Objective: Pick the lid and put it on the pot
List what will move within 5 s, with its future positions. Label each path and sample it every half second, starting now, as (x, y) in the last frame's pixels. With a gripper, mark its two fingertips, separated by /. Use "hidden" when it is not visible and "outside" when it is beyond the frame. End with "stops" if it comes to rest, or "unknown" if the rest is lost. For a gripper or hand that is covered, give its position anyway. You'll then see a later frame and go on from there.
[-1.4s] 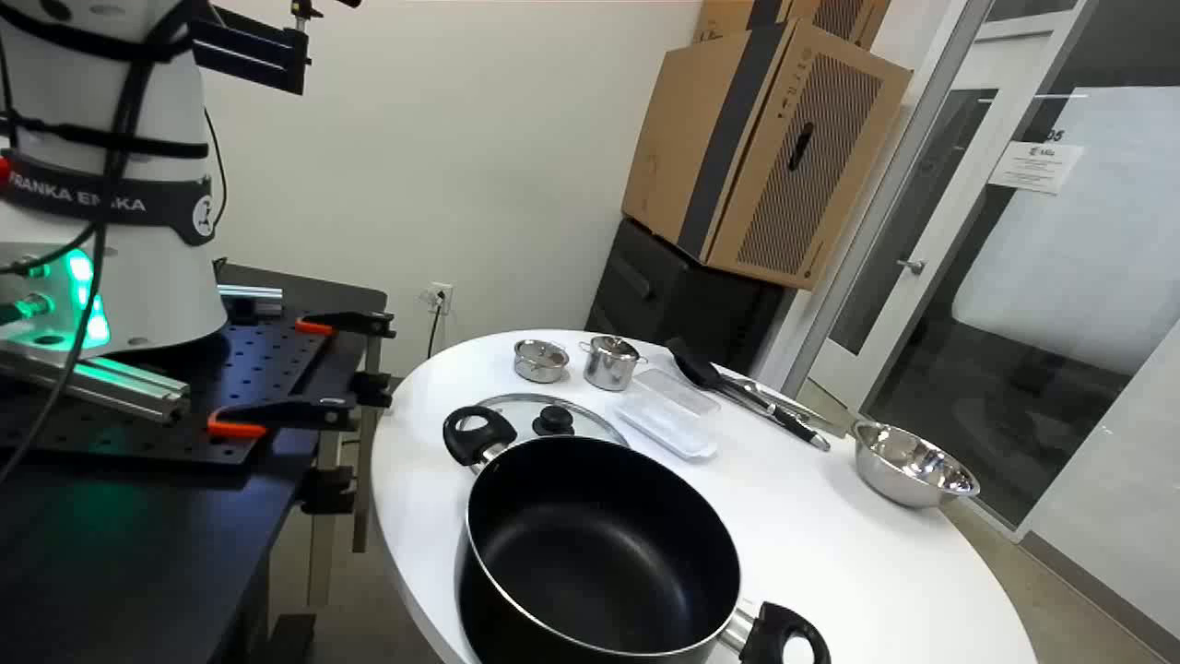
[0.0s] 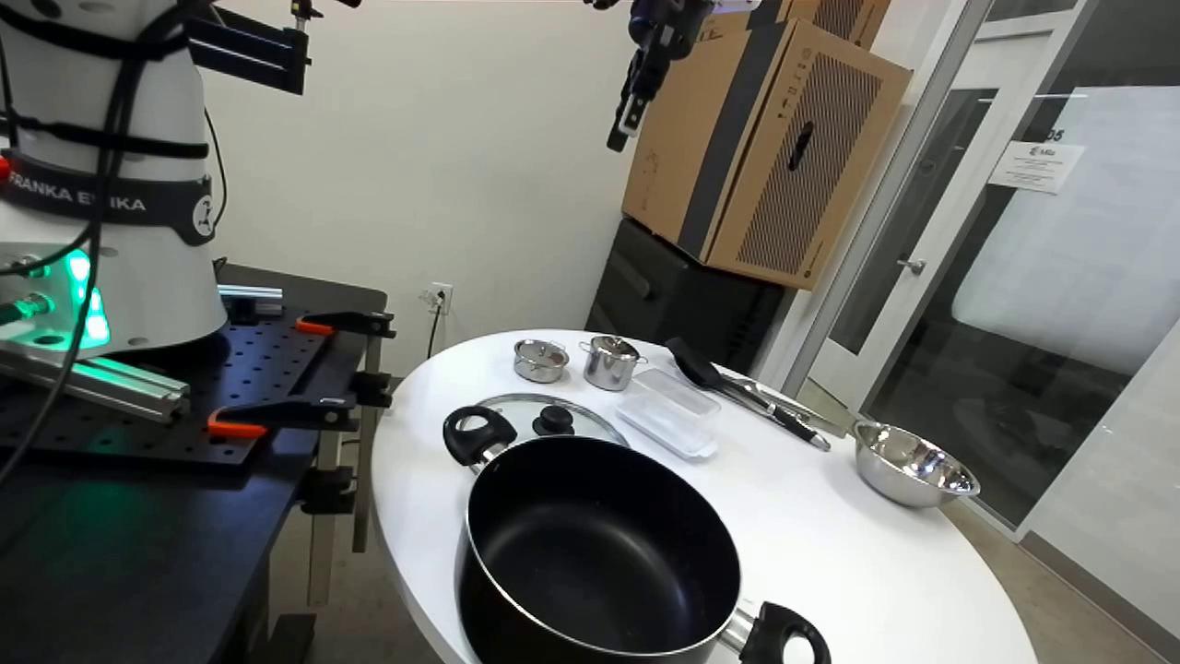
gripper: (630, 136)/(617, 152) (664, 188)/(629, 193) (641, 296)/(596, 281) (613, 360)/(570, 335) (616, 364)/(572, 339) (581, 385)/(540, 357) (580, 408)/(540, 379) (580, 421)/(540, 392) (579, 430)/(540, 399) (566, 437)/(539, 415) (571, 432)/(549, 416)

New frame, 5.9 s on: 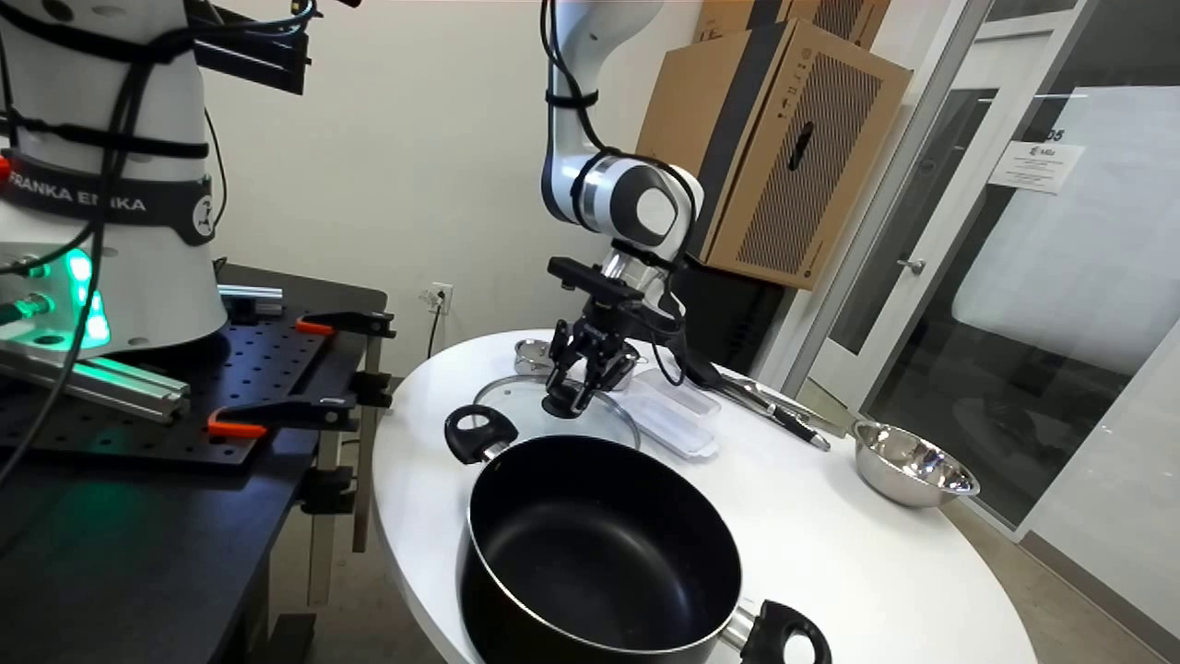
glass lid with black knob: (557, 417) (564, 396) (583, 376) (595, 385) (593, 408) (569, 443) (552, 462) (551, 465) (581, 476) (609, 488) (613, 526)
gripper: (575, 412)/(553, 396) (581, 386)/(558, 372) (601, 359)/(576, 346) (619, 350)/(594, 334) (617, 385)/(595, 363) (583, 420)/(567, 393) (572, 437)/(559, 408) (570, 439)/(557, 410) (588, 439)/(576, 409) (626, 459)/(613, 427) (630, 497)/(619, 463)

